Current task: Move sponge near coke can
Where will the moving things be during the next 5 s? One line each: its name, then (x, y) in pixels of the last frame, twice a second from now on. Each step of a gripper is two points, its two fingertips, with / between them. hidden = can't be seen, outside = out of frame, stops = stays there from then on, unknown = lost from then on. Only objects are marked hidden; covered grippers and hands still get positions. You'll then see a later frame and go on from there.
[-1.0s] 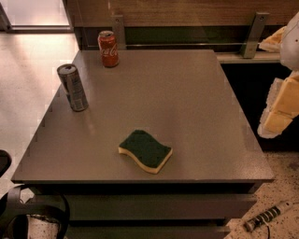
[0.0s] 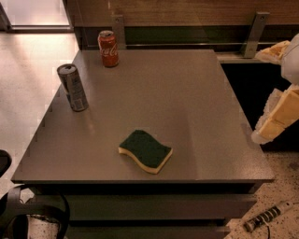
robot gripper: (257, 56)/(255, 139) (240, 72)/(239, 150) (221, 87)/(221, 159) (206, 95)/(204, 165) (191, 104)/(188, 172) (179, 113)/(176, 178) (168, 117)/(165, 183) (156, 120)/(154, 184) (143, 124)/(142, 176) (140, 126)/(139, 169) (140, 125)/(137, 164)

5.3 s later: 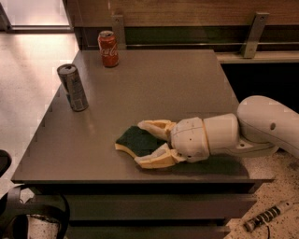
green and yellow sponge: (142, 145) (153, 126) (170, 95) (178, 71) (170, 50) (157, 46) (145, 54) (143, 55) (138, 58) (137, 60) (134, 62)
robot gripper: (140, 124)/(136, 160) (150, 106)/(147, 141) (168, 76)/(166, 109) (176, 53)/(173, 82) (169, 33)/(165, 59) (158, 31)/(153, 55) (146, 40)/(140, 63) (144, 41)/(138, 63) (139, 44)/(134, 66) (137, 46)/(132, 67) (135, 49)/(130, 70)

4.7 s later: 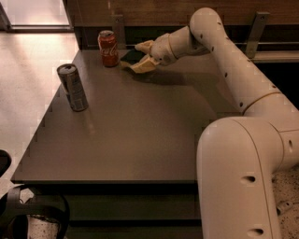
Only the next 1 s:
green and yellow sponge: (136, 60) (133, 63) (131, 68)
robot gripper: (136, 47)/(131, 68) (134, 50)/(130, 72) (131, 54)/(130, 80)

